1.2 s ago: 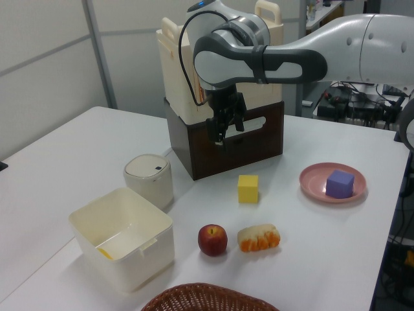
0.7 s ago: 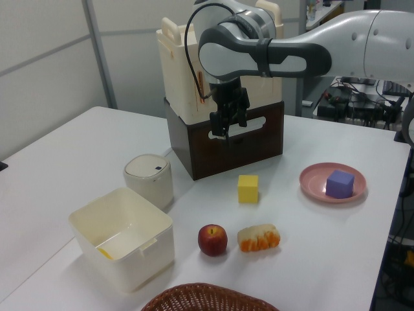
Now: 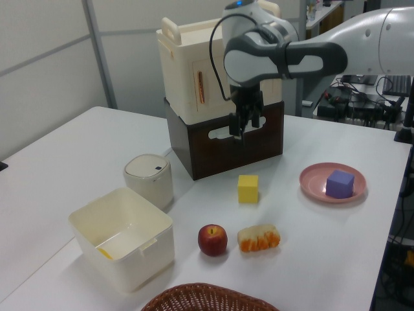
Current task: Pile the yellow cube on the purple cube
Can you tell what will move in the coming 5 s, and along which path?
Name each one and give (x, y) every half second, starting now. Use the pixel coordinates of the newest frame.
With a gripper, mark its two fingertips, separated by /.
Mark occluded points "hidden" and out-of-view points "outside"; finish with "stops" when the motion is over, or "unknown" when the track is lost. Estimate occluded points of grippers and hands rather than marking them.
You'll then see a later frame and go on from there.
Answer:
yellow cube: (248, 189) (248, 189) (247, 188) (248, 178) (270, 150) (307, 137) (320, 149) (336, 161) (340, 166) stops
gripper: (256, 128)/(241, 144) (255, 156)/(244, 173) (255, 172)/(247, 189) (249, 172)/(244, 182) (276, 138)/(272, 147) (313, 129)/(309, 138) (320, 142)/(317, 151) (345, 150)/(343, 158) (344, 157)/(341, 165) (336, 137)/(332, 150) (291, 130)/(284, 146)

